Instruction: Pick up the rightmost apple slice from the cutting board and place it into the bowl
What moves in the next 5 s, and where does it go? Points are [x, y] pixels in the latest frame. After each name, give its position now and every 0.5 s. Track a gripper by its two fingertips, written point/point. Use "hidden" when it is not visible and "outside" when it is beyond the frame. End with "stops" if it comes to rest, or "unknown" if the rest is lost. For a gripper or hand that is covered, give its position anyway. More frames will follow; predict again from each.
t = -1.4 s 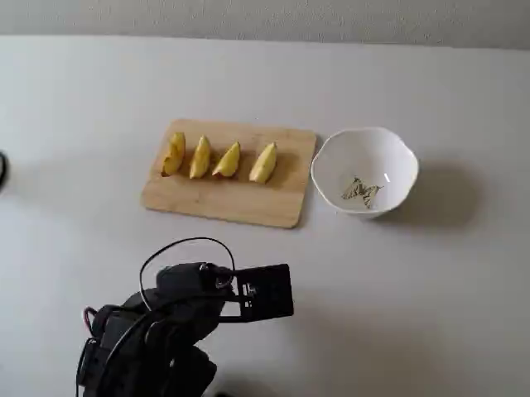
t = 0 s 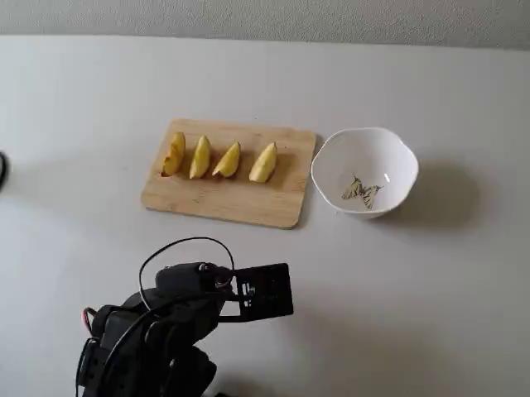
yellow apple slice: [263, 163] [263, 163] [263, 163] [263, 163] [263, 163] [263, 163] [267, 164] [271, 165] [273, 167] [277, 145] [282, 118]
black robot gripper: [207, 326]/[199, 324] [208, 326]/[199, 324] [226, 307]/[217, 306] [239, 213]/[224, 216] [258, 147]/[244, 147] [281, 160]/[257, 155] [283, 169]/[258, 162] [283, 169]/[262, 162] [282, 169]/[263, 163] [287, 148]/[268, 142] [293, 121]/[273, 115]

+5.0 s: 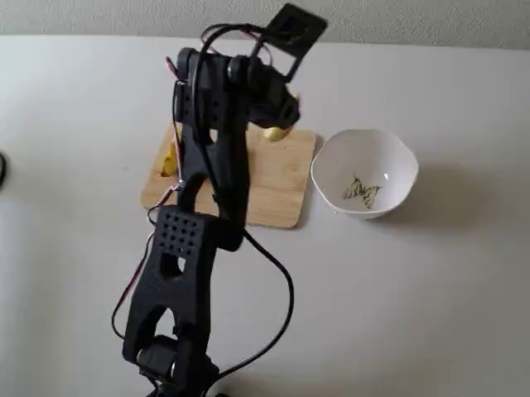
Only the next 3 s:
yellow apple slice: [282, 118] [354, 132] [370, 176] [368, 190] [364, 194] stops
black robot gripper: [293, 121]/[273, 115] [363, 138]/[345, 128] [383, 151]/[358, 141] [377, 133]/[350, 129] [334, 99]/[306, 103] [206, 113]/[178, 128] [124, 261]/[101, 270]

